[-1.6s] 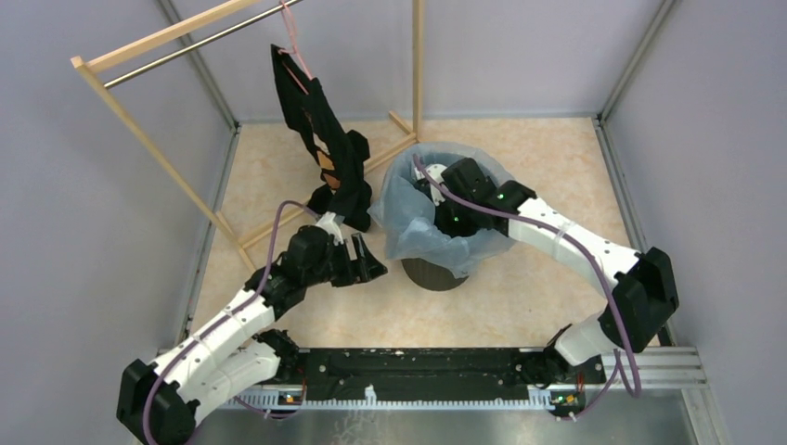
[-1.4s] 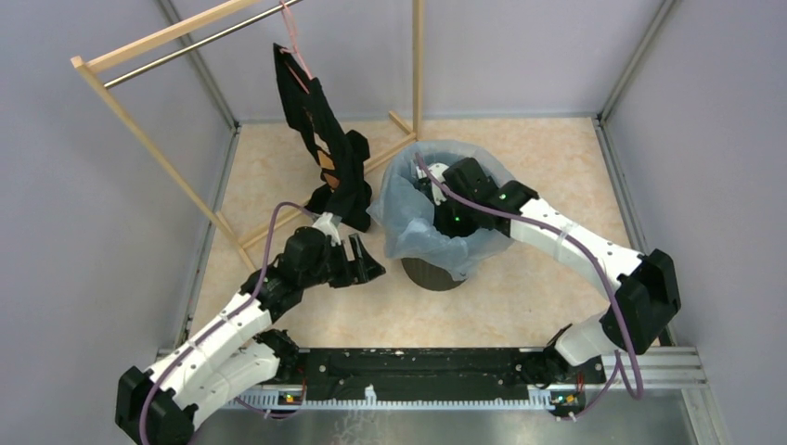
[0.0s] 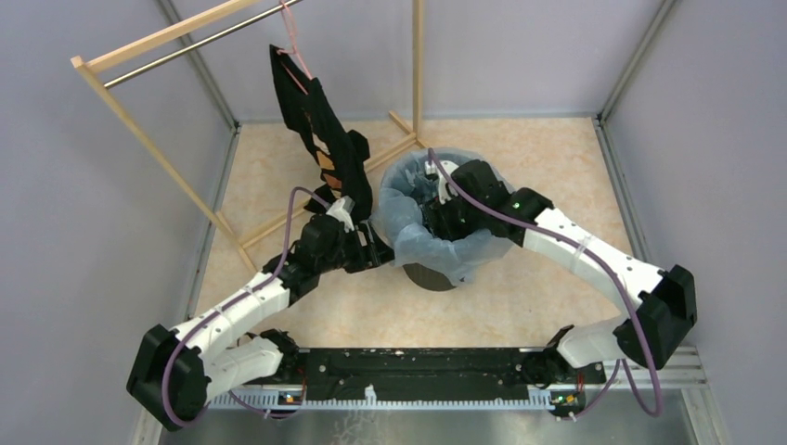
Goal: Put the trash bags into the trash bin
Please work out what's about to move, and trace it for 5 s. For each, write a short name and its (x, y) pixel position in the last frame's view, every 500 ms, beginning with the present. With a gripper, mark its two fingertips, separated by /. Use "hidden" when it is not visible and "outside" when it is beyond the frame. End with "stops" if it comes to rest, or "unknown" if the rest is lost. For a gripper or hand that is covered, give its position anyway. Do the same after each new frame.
blue plastic trash bag: (443, 214) (444, 216) (444, 216) (444, 216) (445, 216) (462, 212) (487, 218) (487, 219) (502, 219) (580, 221) (625, 216)
dark round trash bin: (439, 222) (439, 222) (439, 222) (439, 222) (440, 222) (462, 220) (486, 220) (486, 220) (500, 220) (575, 222) (615, 221)
robot's left gripper: (377, 258)/(397, 253) (377, 262)/(396, 258) (364, 267)/(387, 266) (360, 244)/(385, 251) (374, 243)/(396, 252) (425, 259)/(439, 273) (456, 273)/(471, 290) (390, 244)/(418, 246) (418, 230)/(445, 227) (495, 251)/(520, 252) (509, 274)/(535, 282)
robot's right gripper: (425, 242)/(443, 231) (425, 229)/(443, 220) (463, 193)/(499, 180) (462, 200)/(498, 186) (465, 206)/(500, 188) (471, 207)/(506, 187) (481, 207)/(517, 187) (481, 205)/(518, 185) (481, 206)/(517, 186) (498, 207)/(535, 187) (509, 212)/(547, 192)

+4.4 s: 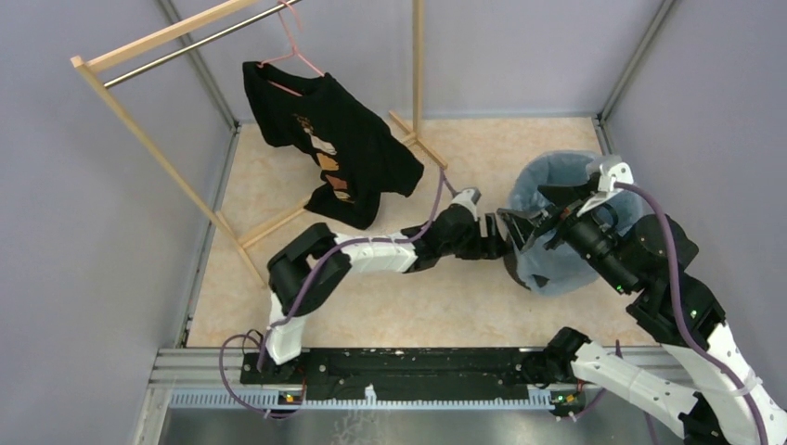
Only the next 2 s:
blue plastic trash bag: (572, 221) (625, 216) stops
dark round trash bin: (568, 222) (615, 221) stops
robot's left gripper: (483, 249)/(508, 249) (523, 266)/(550, 273) (455, 235)/(480, 257) (286, 164)/(325, 182) unknown
robot's right gripper: (498, 207)/(535, 186) (506, 211)/(544, 191) (531, 198)/(572, 181) (537, 181)/(583, 170) unknown

